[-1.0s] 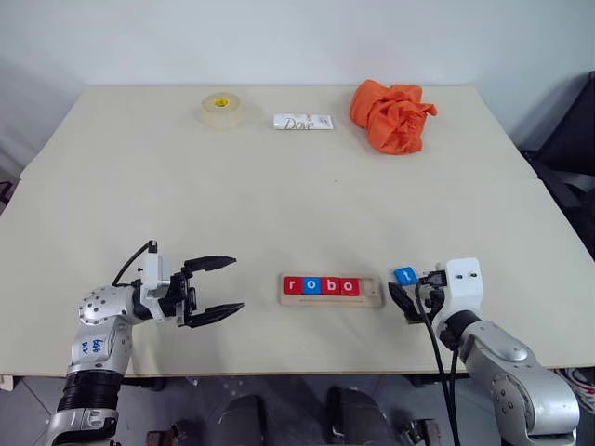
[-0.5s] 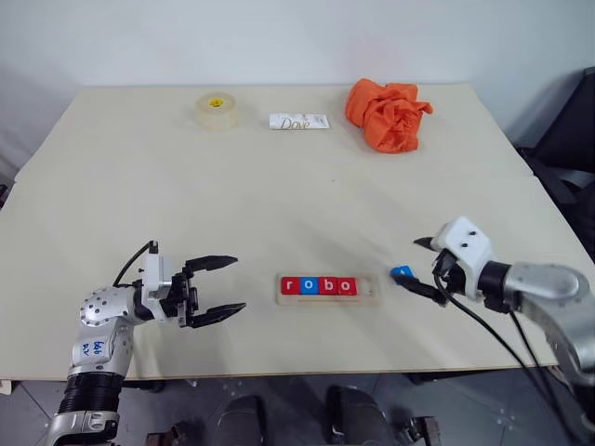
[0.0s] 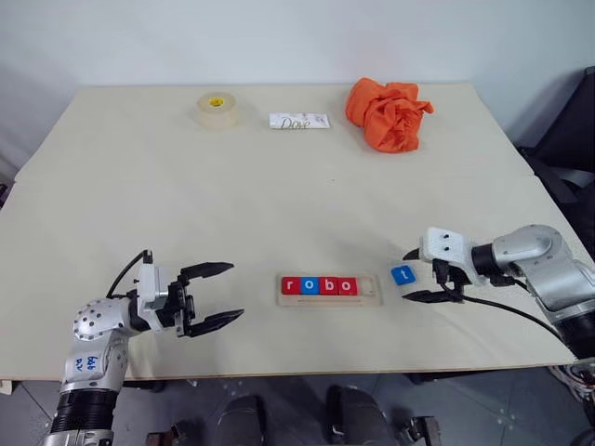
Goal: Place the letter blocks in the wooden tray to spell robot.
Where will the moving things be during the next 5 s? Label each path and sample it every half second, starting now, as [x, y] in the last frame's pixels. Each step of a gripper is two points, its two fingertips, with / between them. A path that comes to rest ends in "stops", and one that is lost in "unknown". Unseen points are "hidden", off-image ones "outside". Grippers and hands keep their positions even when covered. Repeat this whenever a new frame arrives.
blue letter t block: [403, 275] [398, 274] [385, 270] [365, 284] [365, 284] [363, 284] [361, 276] stops
right gripper: [402, 296]/[403, 258] [398, 288]/[398, 262] [385, 280]/[386, 262] [365, 294]/[366, 274] [364, 294]/[365, 274] [363, 295]/[363, 275] [363, 306]/[361, 266] [373, 294]/[373, 277] [363, 281]/[363, 277] [354, 266]/[353, 263] [350, 258]/[350, 255]

